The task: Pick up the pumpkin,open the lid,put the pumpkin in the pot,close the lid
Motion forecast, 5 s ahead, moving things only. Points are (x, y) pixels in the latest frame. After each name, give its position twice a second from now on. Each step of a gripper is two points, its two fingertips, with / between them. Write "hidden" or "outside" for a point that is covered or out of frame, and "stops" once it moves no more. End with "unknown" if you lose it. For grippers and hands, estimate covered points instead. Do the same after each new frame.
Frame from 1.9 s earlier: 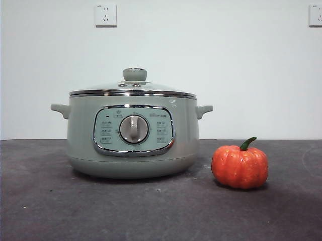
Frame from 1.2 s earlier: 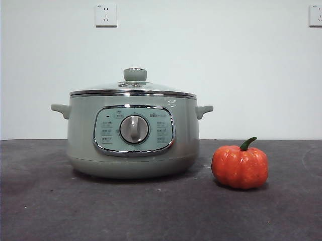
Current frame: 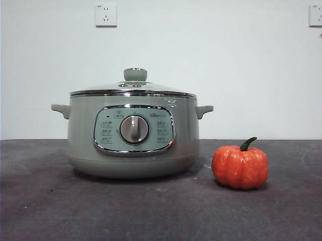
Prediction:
small orange pumpkin: (240, 166) (240, 166) (240, 166) (253, 116) (278, 21) (283, 11) (287, 4) (287, 4) (284, 1) (252, 9) (159, 57)
glass pot lid with green knob: (133, 86) (133, 86) (133, 86) (133, 86) (133, 86) (133, 86) (133, 86) (133, 86) (133, 85) (100, 9) hidden
left gripper: outside outside outside outside (56, 23)/(70, 9) (96, 57)/(120, 48) (124, 81)/(157, 75) (127, 80)/(149, 79) (126, 78)/(147, 77) outside outside
right gripper: outside (225, 131)/(264, 140) (218, 165)/(260, 165) (230, 114)/(276, 117) (252, 15)/(304, 30) outside outside outside outside (229, 0)/(271, 16) (141, 49)/(177, 62)

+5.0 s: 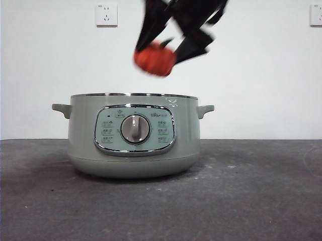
glass pot lid with green knob: hidden hidden hidden (85, 1) (120, 46) (130, 78) (132, 84) (133, 85) stops
left gripper: outside outside outside outside (115, 34)/(139, 36) (125, 67)/(146, 69) (126, 74)/(148, 75) (126, 78)/(149, 77) (124, 78)/(151, 75) (114, 52)/(143, 40) outside
right gripper: (137, 51)/(173, 64) (128, 119)/(163, 121) (128, 107)/(158, 104) outside outside outside outside outside outside outside outside

